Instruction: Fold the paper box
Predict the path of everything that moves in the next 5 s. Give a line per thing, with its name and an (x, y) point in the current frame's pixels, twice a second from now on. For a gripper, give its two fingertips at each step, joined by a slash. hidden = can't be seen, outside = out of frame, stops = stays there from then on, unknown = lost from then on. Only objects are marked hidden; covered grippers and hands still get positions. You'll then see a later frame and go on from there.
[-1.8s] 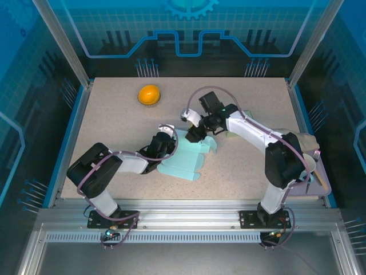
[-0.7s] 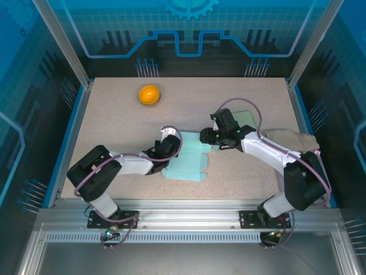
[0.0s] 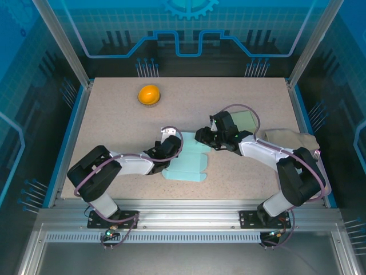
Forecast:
robot's right gripper: (196, 137)/(200, 139) (200, 138)/(207, 140) (210, 140)/(213, 140) (216, 146)/(217, 146) (209, 146)/(211, 146) (195, 144)/(196, 144) (193, 144)/(195, 144) (210, 128)/(217, 126) (227, 132)/(232, 124) (220, 140)/(223, 132) (214, 142)/(216, 134)

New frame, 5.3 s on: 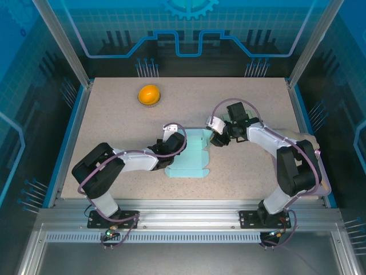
light blue paper box: (188, 152) (187, 153) (187, 153) (187, 153) (187, 153) (188, 152) (190, 151) (196, 150) (199, 151) (195, 153) (192, 153)
robot's left gripper: (170, 139)/(171, 140) (170, 139)/(171, 140) (169, 139)/(171, 140) (169, 139)/(170, 139) (169, 139)/(170, 139) (169, 140)/(170, 140) (170, 140)/(172, 140) (175, 142)/(176, 142) (178, 143)/(179, 143) (175, 144)/(176, 144) (171, 144)/(172, 144)
robot's right gripper: (211, 140)/(214, 133) (207, 140)/(210, 134) (206, 142)/(209, 137) (204, 140)/(208, 135) (199, 141)/(204, 136) (197, 139)/(203, 135) (198, 137)/(204, 134) (208, 135)/(212, 134) (213, 137)/(216, 136) (208, 139)/(214, 137) (203, 142)/(212, 140)

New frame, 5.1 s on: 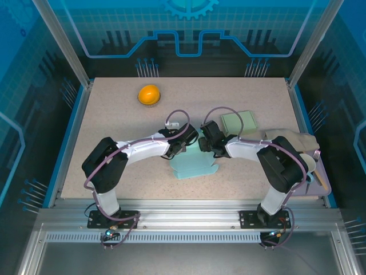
light blue paper box: (192, 154) (197, 153) (193, 154) (189, 155) (189, 154) (191, 153) (192, 152) (190, 154) (185, 159) stops
robot's right gripper: (203, 142)/(212, 140) (210, 142)/(212, 141) (204, 143)/(214, 141) (203, 129)/(213, 127) (196, 137)/(205, 134) (200, 136)/(207, 134) (205, 135)/(208, 134) (199, 136)/(210, 133) (204, 134)/(213, 133) (202, 139)/(209, 137) (201, 140)/(206, 139)

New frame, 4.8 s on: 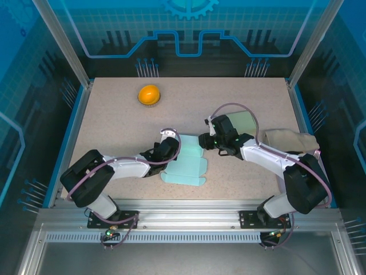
light blue paper box: (185, 159) (185, 159) (185, 159) (184, 159) (183, 157) (184, 152) stops
robot's left gripper: (169, 142)/(170, 143) (166, 143)/(173, 144) (161, 147)/(168, 149) (167, 148)/(174, 151) (168, 142)/(169, 143) (170, 139)/(170, 139) (168, 145)/(174, 146) (158, 142)/(166, 143) (160, 130)/(168, 129) (168, 134)/(173, 133) (169, 130)/(171, 129)

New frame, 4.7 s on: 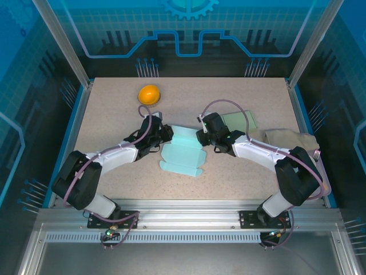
light blue paper box: (184, 151) (184, 150) (184, 150) (184, 150) (179, 143) (166, 126) (159, 125) (161, 147) (162, 160) (165, 159) (166, 160)
robot's left gripper: (170, 132)/(171, 131) (164, 135)/(170, 132) (149, 163)/(158, 160) (157, 166)/(164, 164) (162, 163)/(162, 163) (150, 151)/(150, 151) (139, 128)/(139, 128) (146, 136)/(145, 137) (167, 144)/(166, 144) (189, 140)/(186, 149) (171, 131)/(175, 141)
robot's right gripper: (200, 134)/(205, 132) (200, 134)/(205, 132) (200, 134)/(206, 132) (201, 134)/(206, 132) (201, 135)/(208, 133) (220, 127)/(231, 125) (233, 132)/(246, 128) (245, 139)/(259, 135) (246, 146)/(259, 141) (245, 148)/(259, 144) (236, 149)/(248, 145)

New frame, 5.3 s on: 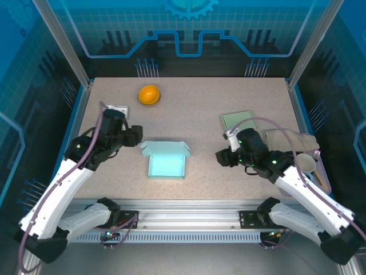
light blue paper box: (166, 160) (166, 160) (166, 160) (166, 160) (166, 159) (171, 157) (176, 155) (179, 153) (180, 150) (182, 149) (183, 151)
robot's left gripper: (123, 129)/(139, 130) (132, 143)/(142, 134) (136, 143)/(145, 133) (137, 145)/(145, 135) (148, 148)/(157, 138) (152, 149)/(160, 138) (151, 148)/(161, 135) (159, 155)/(169, 141) (148, 146)/(161, 129) (161, 144)/(173, 128) (164, 147)/(177, 131)
robot's right gripper: (219, 153)/(229, 148) (192, 154)/(199, 147) (186, 156)/(192, 150) (186, 157)/(189, 152) (186, 152)/(186, 152) (188, 146)/(188, 146) (191, 140)/(192, 140) (195, 146)/(195, 146) (201, 141)/(201, 141) (202, 144)/(202, 144) (201, 146)/(201, 146)

